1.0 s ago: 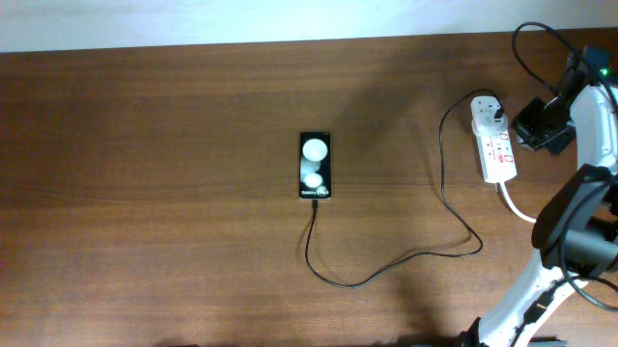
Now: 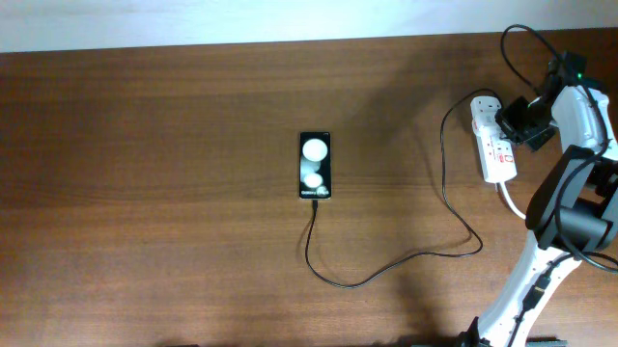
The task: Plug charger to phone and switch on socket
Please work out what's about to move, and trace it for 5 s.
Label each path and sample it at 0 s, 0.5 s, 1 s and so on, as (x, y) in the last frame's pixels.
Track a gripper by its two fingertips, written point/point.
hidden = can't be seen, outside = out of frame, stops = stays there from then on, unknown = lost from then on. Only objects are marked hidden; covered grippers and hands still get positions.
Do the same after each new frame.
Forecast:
robot's left gripper: outside outside outside outside (102, 259)/(158, 242) (152, 228)/(195, 214) stops
robot's right gripper: (499, 136)/(499, 136) (503, 133)/(503, 133) (499, 136)/(499, 136) (551, 129)/(551, 129) outside (541, 179)/(599, 196) (508, 199)/(582, 198) (415, 217)/(465, 200) (422, 213)/(471, 203) (430, 209)/(479, 205) (431, 209)/(479, 205)

